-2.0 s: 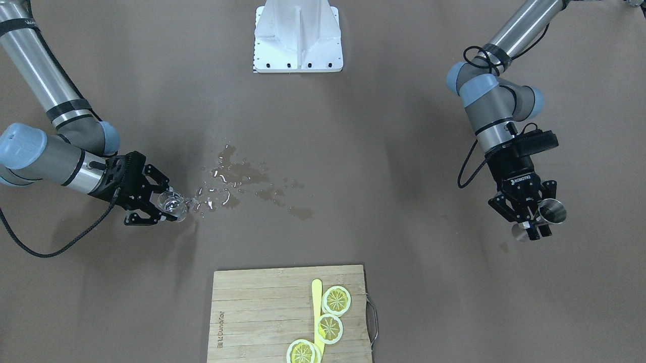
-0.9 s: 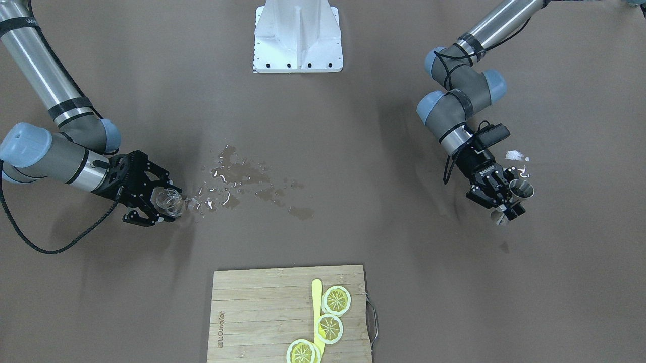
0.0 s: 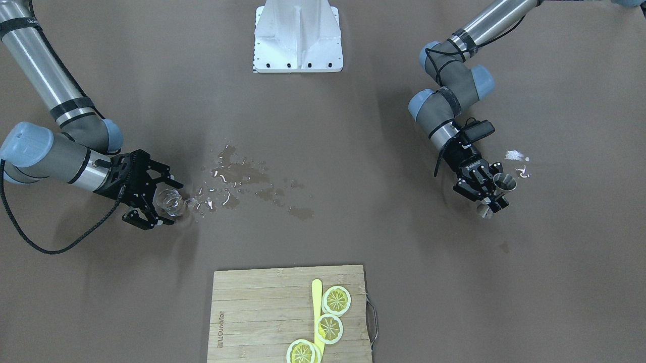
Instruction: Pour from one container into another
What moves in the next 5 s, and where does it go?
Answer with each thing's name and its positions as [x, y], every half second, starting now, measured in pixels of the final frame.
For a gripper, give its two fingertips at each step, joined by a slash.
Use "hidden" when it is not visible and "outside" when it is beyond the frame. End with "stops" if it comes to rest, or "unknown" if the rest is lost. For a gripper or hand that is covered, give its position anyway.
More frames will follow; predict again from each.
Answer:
steel jigger: [496, 195] [491, 193] [485, 191] stops
robot's left gripper: [506, 208]/[500, 211] [499, 206]/[493, 209] [493, 203]/[486, 206] [491, 202]/[484, 205] [492, 201]/[483, 205] [494, 199]/[481, 206] [498, 191]/[472, 204] [497, 181]/[467, 193] [498, 165]/[467, 175] [517, 140]/[483, 150] [514, 119]/[474, 132]
robot's right gripper: [181, 189]/[172, 222] [184, 184]/[174, 219] [179, 175]/[170, 212] [161, 179]/[148, 219] [147, 180]/[129, 223] [101, 197]/[71, 240] [53, 205]/[14, 240] outside outside outside outside

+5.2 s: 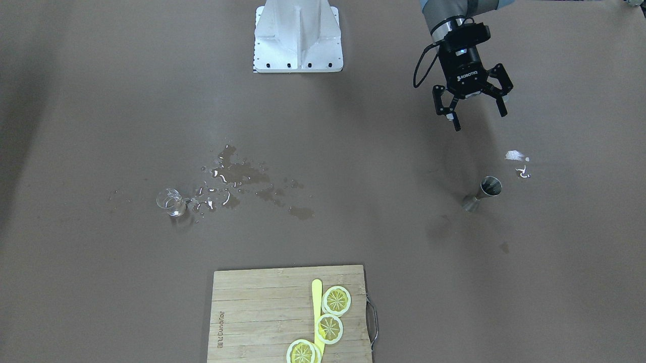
robot's left gripper: [504, 118]/[461, 131] [480, 132]/[436, 139] [481, 171]/[438, 162] [543, 224]/[498, 202] outside/[618, 218] outside outside outside outside outside outside

